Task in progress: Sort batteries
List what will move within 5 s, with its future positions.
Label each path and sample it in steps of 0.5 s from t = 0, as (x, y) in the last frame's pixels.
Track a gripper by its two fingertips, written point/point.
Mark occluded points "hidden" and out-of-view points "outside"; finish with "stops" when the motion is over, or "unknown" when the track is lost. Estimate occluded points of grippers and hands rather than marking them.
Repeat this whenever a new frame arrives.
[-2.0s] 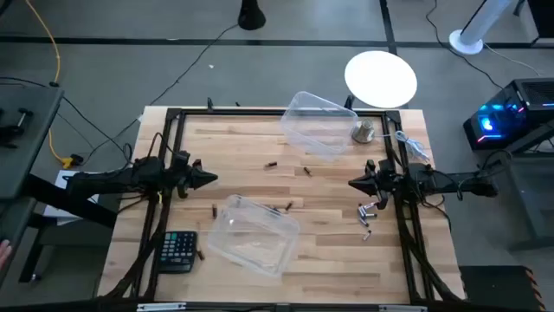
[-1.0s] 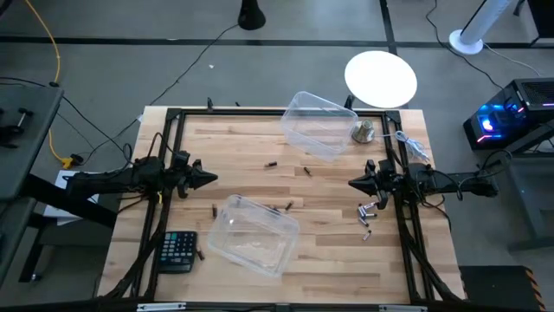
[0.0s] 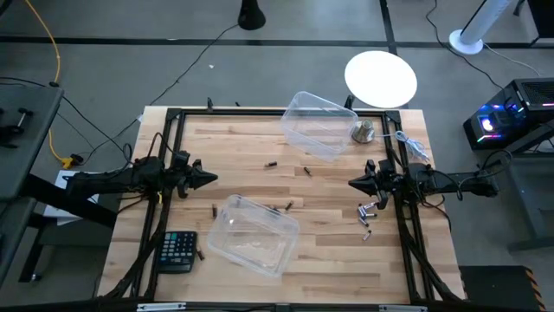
silver battery: (364, 222) (364, 222) (364, 222) (364, 222) (364, 222) hidden hidden hidden hidden hidden (332, 179)
robot's right gripper: (349, 183)/(349, 183) (349, 183)/(349, 183) (349, 183)/(349, 183) (360, 151)/(360, 151) (358, 188)/(358, 188) (365, 234)/(366, 231) (362, 234)/(369, 229) (362, 227)/(369, 221) (362, 227)/(367, 223) (350, 226)/(351, 226) (314, 175)/(314, 175)

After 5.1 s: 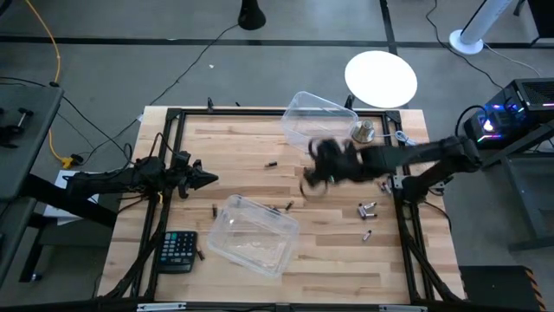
silver battery: (332, 179) hidden (315, 134) (308, 136) (301, 137) stops
silver battery: (362, 212) (362, 212) (362, 212) hidden hidden hidden hidden hidden hidden (335, 133) (335, 133)
silver battery: (370, 205) (370, 205) (370, 205) hidden hidden hidden hidden hidden (359, 183) hidden hidden
silver battery: (362, 208) (362, 208) (362, 208) hidden hidden hidden hidden hidden (360, 198) stops
robot's right gripper: (315, 154)/(315, 154) (320, 120)/(325, 118) (328, 158)/(336, 151) (360, 220)/(370, 216) (357, 216)/(367, 212) (355, 218)/(364, 214) (353, 219)/(360, 216) (344, 208)/(345, 207) (324, 134)/(327, 132) (339, 150)/(347, 145) (357, 179)/(366, 177)

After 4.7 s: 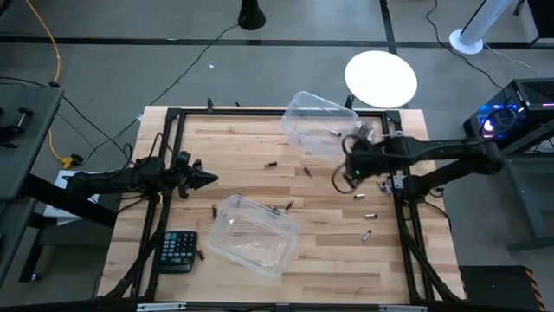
robot's right gripper: (358, 169)/(366, 164) (354, 172)/(362, 172) (350, 168)/(356, 172) (350, 172)/(356, 175) (357, 176)/(358, 176) (356, 140)/(357, 140) (326, 129)/(333, 129) (356, 186)/(363, 176) (362, 202)/(367, 191) (358, 203)/(362, 192) (344, 181)/(344, 181)

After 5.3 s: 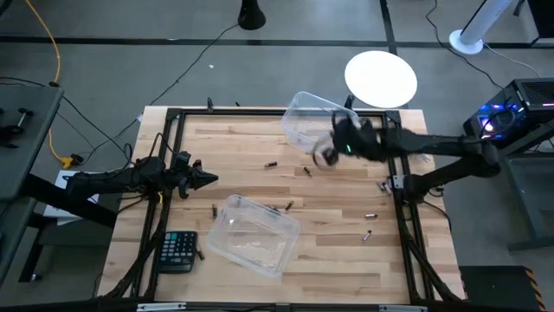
silver battery: (370, 216) (370, 216) (370, 216) hidden hidden hidden hidden hidden (338, 140) stops
robot's right gripper: (333, 134)/(333, 134) (328, 131)/(337, 127) (368, 211)/(376, 202) (370, 218)/(379, 213) (370, 219)/(378, 212) (370, 218)/(372, 216) (342, 172)/(342, 172) (329, 133)/(336, 131) (341, 197)/(351, 192) (364, 238)/(376, 238) (358, 240)/(369, 241)

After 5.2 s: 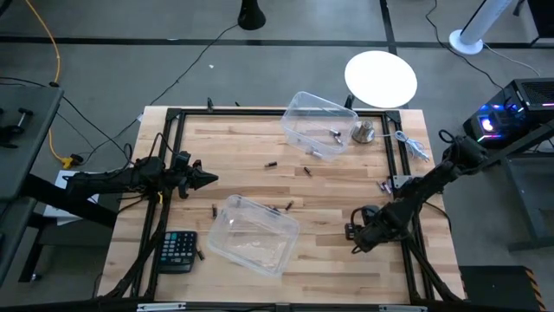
silver battery: hidden hidden hidden hidden (316, 136) (312, 135) (308, 136) stops
robot's right gripper: (359, 237)/(371, 238) (359, 231)/(370, 232) (358, 210)/(358, 210) (343, 128)/(344, 128) (329, 136)/(340, 133) (369, 172)/(381, 170) (369, 180)/(380, 180) (371, 187)/(382, 185) (368, 194)/(378, 190) (362, 188)/(372, 185) (366, 191)/(377, 194)

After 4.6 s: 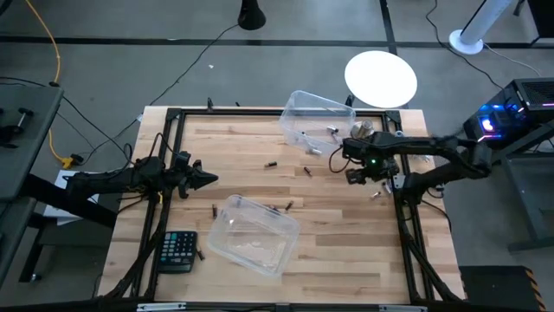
silver battery: (376, 195) hidden hidden hidden hidden hidden (312, 146) stops
silver battery: (387, 188) hidden hidden hidden (387, 188) (387, 188) (387, 188) (387, 188) (387, 188) (387, 190) (371, 201)
robot's right gripper: (363, 184)/(375, 182) (367, 189)/(377, 194) (373, 194)/(382, 199) (373, 191)/(374, 192) (366, 147)/(366, 147) (328, 120)/(332, 120) (351, 146)/(363, 144) (379, 173)/(382, 173) (385, 179)/(385, 179) (392, 178)/(392, 178) (380, 186)/(380, 186)

